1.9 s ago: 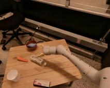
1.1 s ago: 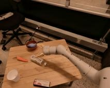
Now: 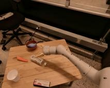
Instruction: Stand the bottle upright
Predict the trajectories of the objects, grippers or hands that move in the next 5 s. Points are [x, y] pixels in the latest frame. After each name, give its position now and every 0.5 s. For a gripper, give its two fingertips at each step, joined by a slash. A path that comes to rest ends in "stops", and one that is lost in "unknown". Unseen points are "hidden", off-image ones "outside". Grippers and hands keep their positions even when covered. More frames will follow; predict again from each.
robot's right gripper: [34, 56]/[37, 44] [34, 56]/[37, 44] [34, 55]/[36, 44] [35, 54]/[36, 42] [37, 55]/[37, 43] [37, 59]/[38, 47] [40, 62]/[42, 50] [41, 64]/[44, 53] [42, 66]/[45, 55] [43, 66]/[46, 55] [42, 68]/[45, 57]

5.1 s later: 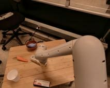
clear plastic bottle with white label: [38, 60] [38, 60] [38, 60] [38, 60] [38, 61] [36, 63] [34, 63] [33, 62] [32, 60] [33, 58] [34, 55]
robot's right gripper: [42, 68]/[45, 57] [42, 68]/[44, 57] [42, 68]/[44, 57] [42, 69]/[44, 58] [42, 68]/[44, 60] [43, 65]/[43, 63] [42, 64]/[42, 64] [41, 63]/[41, 62] [40, 63]/[41, 60] [41, 60]/[41, 56] [42, 57]/[42, 53]

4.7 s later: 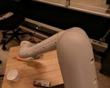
clear plastic bottle with white label: [33, 56] [35, 54] [36, 51] [39, 52] [41, 52] [41, 53] [41, 53] [40, 55] [41, 56] [41, 57] [38, 57]
robot's right gripper: [42, 58]/[42, 54] [43, 56]/[43, 52] [45, 52]/[45, 49] [47, 51]/[47, 48] [47, 53]/[47, 49] [48, 52]/[47, 48] [47, 52]/[47, 49] [47, 54]/[47, 50] [48, 55]/[47, 51] [48, 55]/[47, 51] [45, 57]/[45, 54]

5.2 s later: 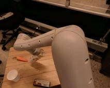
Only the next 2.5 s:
clear plastic bottle with white label: [36, 57] [38, 57] [41, 56] [36, 58] [32, 59] [28, 60]
robot's right gripper: [44, 57]/[44, 53] [47, 55]/[47, 51] [47, 55]/[47, 51] [47, 55]/[47, 51] [47, 55]/[47, 51] [37, 58]/[37, 55]

